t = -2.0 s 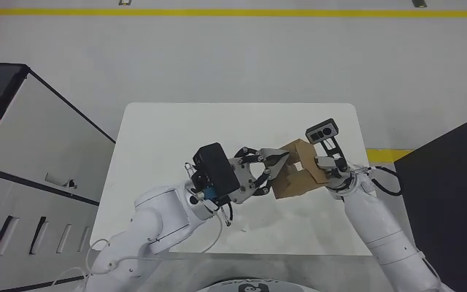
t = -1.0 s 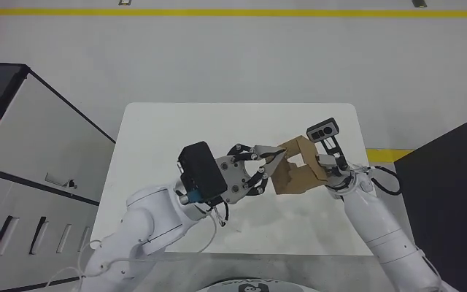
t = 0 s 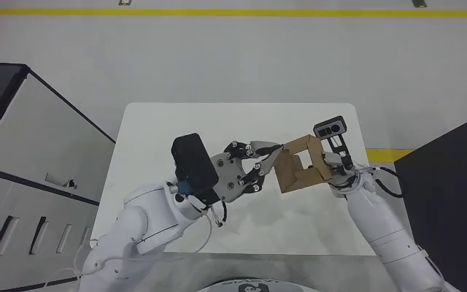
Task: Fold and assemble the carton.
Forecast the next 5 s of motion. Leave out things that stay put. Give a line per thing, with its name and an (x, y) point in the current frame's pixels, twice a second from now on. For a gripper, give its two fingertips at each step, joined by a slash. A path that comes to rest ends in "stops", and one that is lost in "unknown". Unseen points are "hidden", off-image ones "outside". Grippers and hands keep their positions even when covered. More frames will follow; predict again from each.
left gripper: (282, 145)/(283, 147) (267, 130)/(269, 132) (278, 140)/(282, 140) (290, 149)/(294, 148) (299, 158)/(303, 157) (302, 159)/(307, 157) (301, 160)/(306, 158) (300, 156)/(304, 155) (298, 155)/(303, 154) (301, 161)/(306, 159) (302, 159)/(306, 158)

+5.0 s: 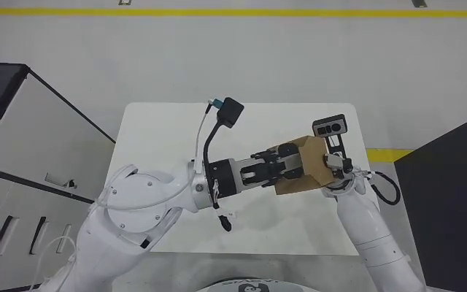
brown cardboard carton: (300, 166) (305, 161) (305, 161) (306, 161) (308, 161) (312, 160) (313, 161) (314, 161) stops
left gripper: (302, 159)/(306, 158) (297, 142)/(302, 140) (319, 146)/(326, 145) (336, 148)/(344, 149) (330, 144)/(337, 146) (323, 137)/(330, 140) (321, 139)/(328, 143) (320, 142)/(326, 146) (319, 143)/(325, 147) stops
right gripper: (324, 158)/(317, 164) (328, 154)/(319, 159) (328, 155)/(319, 160) (329, 156)/(320, 161) (332, 156)/(323, 161) (335, 154)/(326, 160) stops

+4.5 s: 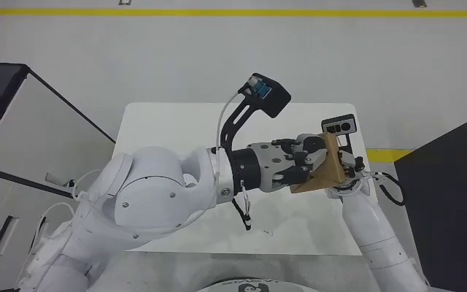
left gripper: (320, 145)/(327, 150) (320, 145)/(326, 150) (319, 144)/(326, 149) (318, 145)/(324, 150) (319, 147)/(325, 153) (322, 148)/(327, 155) (322, 149)/(328, 155) (320, 144)/(326, 149) (312, 139)/(320, 146) (311, 136)/(323, 148) (310, 133)/(327, 151)

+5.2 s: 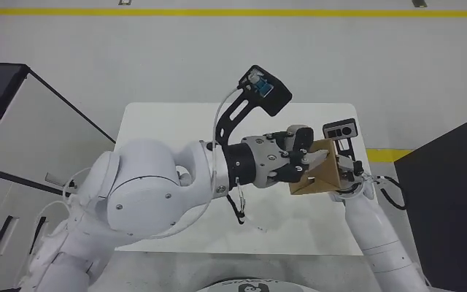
brown cardboard carton: (314, 167) (314, 163) (312, 160) (309, 158) (306, 156) (306, 150) (298, 148) (286, 148) (276, 150) (266, 152) (259, 159)
left gripper: (309, 131)/(328, 152) (294, 112)/(337, 158) (278, 101)/(330, 156) (263, 96)/(312, 150) (248, 91)/(293, 144) (217, 85)/(258, 136) (209, 101)/(242, 148) (191, 115)/(217, 150) (191, 124)/(215, 157) (191, 134)/(213, 165) (191, 134)/(213, 165)
right gripper: (336, 158)/(328, 164) (335, 156)/(327, 161) (329, 156)/(323, 160) (320, 158)/(317, 159) (311, 160)/(310, 158) (290, 163)/(291, 159) (279, 162)/(281, 158) (270, 167)/(271, 164) (265, 168)/(266, 164) (260, 168)/(261, 164) (255, 174)/(256, 170)

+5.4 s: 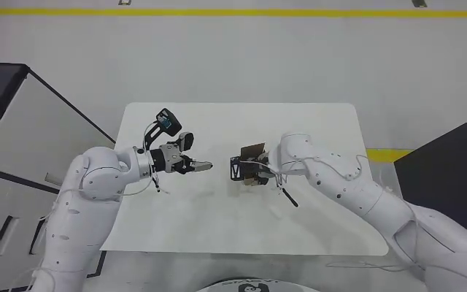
right gripper: (251, 180)/(251, 174) (253, 169)/(252, 166) (252, 169)/(252, 165) (252, 171)/(251, 167) (251, 173)/(250, 169) (250, 174)/(250, 170) (251, 170)/(251, 167) (250, 171)/(250, 167) (249, 171)/(249, 168) (249, 171)/(249, 167) (249, 166)/(249, 162)

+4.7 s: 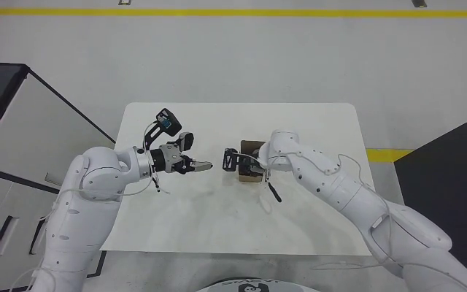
left gripper: (191, 134)/(213, 166) (191, 134)/(213, 166) (191, 134)/(213, 166) (192, 135)/(214, 166) (208, 146)/(221, 164) (222, 152)/(230, 162) (233, 158)/(237, 160) (235, 157)/(239, 160) (238, 156)/(241, 159) (241, 158)/(244, 161) (245, 160)/(248, 163)
right gripper: (248, 170)/(248, 166) (250, 164)/(250, 160) (260, 153)/(265, 146) (260, 166)/(269, 142) (272, 164)/(278, 143) (274, 159)/(278, 150) (275, 154)/(277, 155) (272, 157)/(274, 157) (270, 159)/(272, 160) (267, 160)/(269, 161) (264, 161)/(266, 161)

